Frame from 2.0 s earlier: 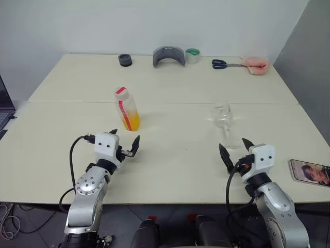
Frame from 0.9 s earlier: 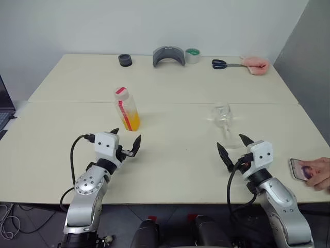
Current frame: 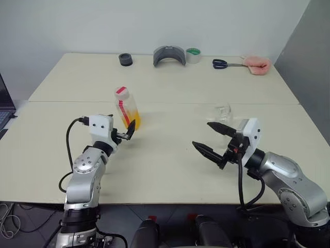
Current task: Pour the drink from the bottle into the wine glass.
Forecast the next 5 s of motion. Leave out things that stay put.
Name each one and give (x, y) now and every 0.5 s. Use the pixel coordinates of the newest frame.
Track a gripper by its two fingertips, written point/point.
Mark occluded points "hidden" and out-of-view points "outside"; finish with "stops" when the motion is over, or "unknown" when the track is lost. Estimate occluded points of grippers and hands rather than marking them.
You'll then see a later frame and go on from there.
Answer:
clear bottle of orange drink: (128, 111) (128, 111) (128, 111) (129, 111) (136, 111) (148, 113) (187, 120) (190, 127) (188, 129) stops
white bottle cap with red tape: (122, 93) (122, 93) (122, 93) (122, 92) (130, 93) (143, 95) (187, 101) (191, 107) (189, 109) stops
left gripper: (112, 114)/(135, 119) (114, 101)/(137, 105) (118, 95)/(141, 99) (120, 96)/(140, 99) (128, 96)/(145, 101) (141, 98)/(157, 104) (190, 109)/(195, 120) (196, 116)/(199, 129) (195, 117)/(197, 130) stops
right gripper: (192, 142)/(207, 123) (188, 139)/(203, 120) (188, 139)/(203, 120) (188, 137)/(203, 119) (188, 137)/(203, 118) (190, 134)/(205, 116) (188, 114)/(208, 98) (175, 111)/(196, 95) (176, 111)/(191, 98) (175, 112)/(185, 101) (178, 112)/(191, 97)

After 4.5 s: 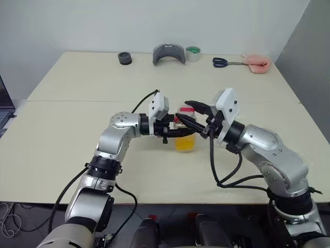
clear bottle of orange drink: (185, 130) (187, 129) (189, 128) (191, 125) (189, 126) (186, 127) (184, 129) (184, 129) (185, 129) stops
white bottle cap with red tape: (187, 112) (188, 111) (190, 110) (193, 106) (191, 108) (188, 111) (186, 112) (186, 111) (187, 110) stops
right gripper: (175, 114)/(185, 102) (178, 111)/(191, 97) (180, 109)/(198, 92) (179, 107)/(199, 93) (177, 109)/(192, 96) (178, 115)/(186, 100) (186, 126)/(192, 100) (181, 116)/(197, 90) (179, 112)/(199, 89) (179, 114)/(200, 92) (181, 116)/(201, 94)

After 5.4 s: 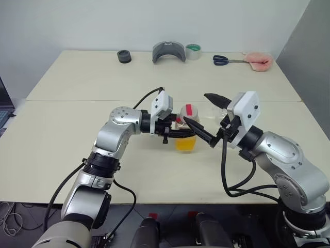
white bottle cap with red tape: (189, 113) (187, 113) (187, 113) (186, 113) (186, 114) (186, 114) (187, 114) (188, 114) (188, 114) (189, 114) (207, 108)
right gripper: (183, 117)/(204, 95) (188, 118)/(208, 96) (189, 117)/(210, 96) (191, 116)/(213, 95) (194, 119)/(215, 97) (197, 126)/(215, 103) (190, 119)/(205, 95) (180, 123)/(194, 99) (179, 119)/(188, 103) (180, 117)/(187, 103) (199, 109)/(207, 99)

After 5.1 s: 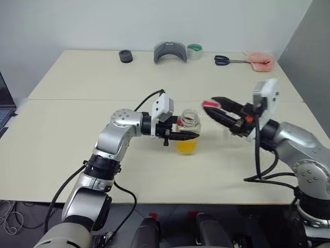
clear bottle of orange drink: (188, 132) (187, 131) (158, 116) (124, 99) (103, 102) (101, 103) (100, 103) (100, 103) (99, 103) (96, 104) (96, 104)
white bottle cap with red tape: (212, 106) (256, 144) (252, 151) (249, 156) hidden hidden hidden hidden hidden (246, 155) (246, 155)
left gripper: (197, 122)/(200, 135) (196, 120)/(199, 133) (160, 105)/(169, 114) (117, 87)/(133, 91) (94, 91)/(113, 93) (93, 99)/(117, 102) (96, 114)/(119, 118) (103, 123)/(124, 131) (127, 123)/(144, 137) (165, 126)/(173, 148) (174, 129)/(180, 153)
right gripper: (203, 107)/(211, 98) (248, 143)/(258, 138) (217, 137)/(229, 126) (180, 126)/(194, 106) (154, 134)/(166, 111) (151, 136)/(163, 112) (158, 140)/(170, 118) (176, 142)/(190, 124) (197, 127)/(212, 114) (218, 122)/(221, 117) (212, 126)/(215, 123)

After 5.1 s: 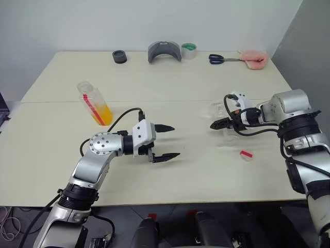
clear wine glass: (223, 125) (216, 124) (208, 122) (203, 113) (203, 100) (210, 103) (209, 107) (188, 105) (171, 107) (167, 109) (167, 110)
left gripper: (175, 129)/(180, 153) (173, 130)/(179, 154) (171, 131)/(177, 154) (166, 128)/(174, 151) (160, 126)/(169, 148) (160, 126)/(168, 149) (153, 122)/(163, 143) (137, 114)/(152, 131) (131, 110)/(147, 126) stops
right gripper: (210, 127)/(213, 124) (207, 129)/(210, 126) (206, 128)/(209, 125) (203, 120)/(205, 118) (201, 112)/(204, 110) (205, 118)/(208, 117) (203, 121)/(206, 120) (183, 119)/(187, 117) (168, 120)/(172, 117) (162, 123)/(171, 117) (161, 127)/(177, 116)

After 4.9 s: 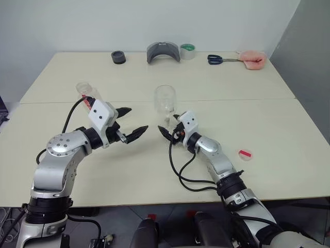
clear bottle of orange drink: (96, 104) (96, 104) (96, 104) (99, 104) (99, 104) (99, 104) (99, 104) (104, 99) (130, 81) (146, 71) (147, 73)
left gripper: (131, 109)/(148, 126) (129, 115)/(146, 130) (117, 135)/(137, 146) (87, 138)/(111, 140) (79, 120)/(104, 121) (82, 109)/(106, 111) (86, 100)/(108, 104) (94, 95)/(112, 100) (123, 75)/(136, 86) (145, 59)/(146, 82) (148, 61)/(148, 84)
right gripper: (158, 126)/(173, 115) (176, 132)/(191, 121) (187, 151)/(200, 135) (180, 152)/(193, 131) (179, 156)/(192, 134) (179, 153)/(191, 131) (178, 150)/(190, 128) (178, 146)/(191, 124) (180, 130)/(197, 112) (185, 125)/(202, 106) (186, 122)/(204, 104)

